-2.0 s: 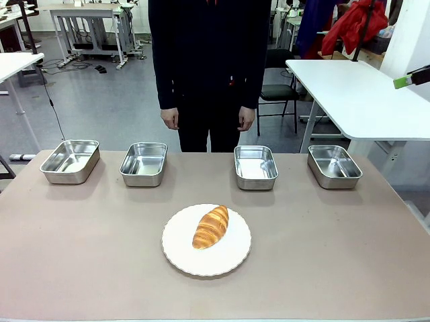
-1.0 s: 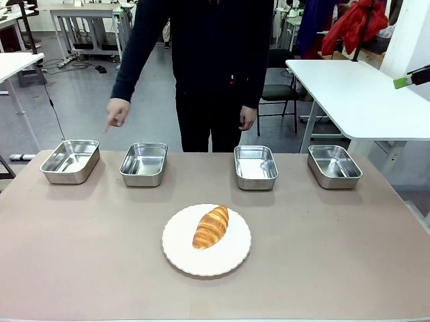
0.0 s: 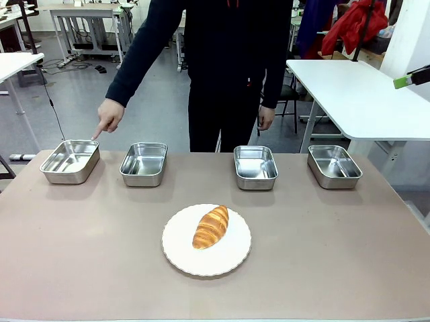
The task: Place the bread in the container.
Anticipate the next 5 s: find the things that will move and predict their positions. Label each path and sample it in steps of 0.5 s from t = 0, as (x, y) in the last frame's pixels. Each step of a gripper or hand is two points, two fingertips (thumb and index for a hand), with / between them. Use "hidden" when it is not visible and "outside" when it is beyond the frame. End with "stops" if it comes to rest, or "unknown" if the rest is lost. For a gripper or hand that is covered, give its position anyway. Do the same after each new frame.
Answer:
hand on the left: (110, 131)/(93, 140) (110, 132)/(92, 140) (111, 130)/(93, 140) (110, 131)/(93, 140) (103, 129)/(90, 140) (98, 129)/(86, 139) stops
hand on the right: (261, 125)/(259, 129) (269, 127)/(266, 131) (271, 128)/(268, 133) (266, 126)/(264, 131) (246, 125)/(244, 130) (239, 123)/(237, 128) stops
robot's left gripper: outside outside outside outside (72, 83)/(61, 78) (155, 151)/(139, 141) (173, 171)/(154, 159) (178, 172)/(158, 161) (216, 194)/(187, 185) (223, 207)/(194, 195) (229, 218)/(199, 207)

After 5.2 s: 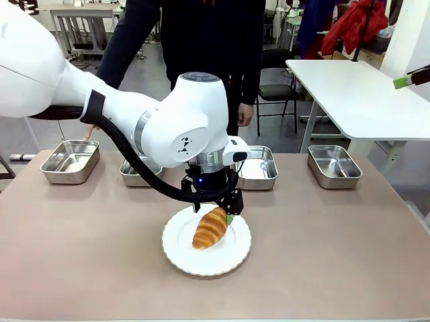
croissant bread: (211, 227) (211, 229) (211, 229) (210, 229) (210, 229) (210, 225) (192, 192) (141, 140) (103, 131) (96, 134) (87, 139)
robot's left gripper: (230, 224)/(200, 212) (229, 233)/(200, 222) (230, 240)/(201, 228) (224, 240)/(203, 230) (222, 238)/(205, 231) (220, 237)/(207, 231) (213, 203)/(200, 198) (147, 136)/(134, 132) (104, 137)/(91, 133) (106, 137)/(92, 133) (80, 145)/(67, 143)

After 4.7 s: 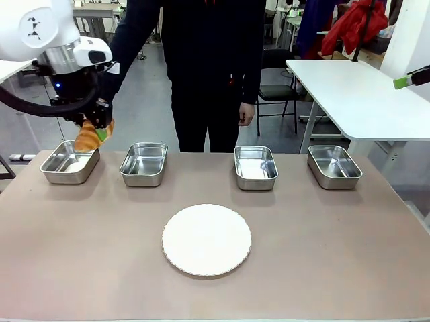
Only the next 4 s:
croissant bread: (93, 135) (83, 142) (72, 150) (64, 154) (67, 152) (67, 158) (79, 161) stops
hand on the left: (99, 128)/(86, 139) (99, 128)/(86, 139) (99, 128)/(86, 139) (99, 128)/(86, 139) (99, 128)/(87, 139) (99, 128)/(87, 139) (99, 129)/(86, 138) (112, 129)/(97, 135) (160, 122)/(155, 124)
robot's left gripper: (101, 139)/(87, 135) (72, 151)/(60, 149) (66, 162)/(54, 159) (71, 159)/(60, 156) (79, 154)/(55, 148) (80, 154)/(58, 148) (81, 153)/(58, 148) (81, 154)/(58, 148) (83, 137)/(58, 130)

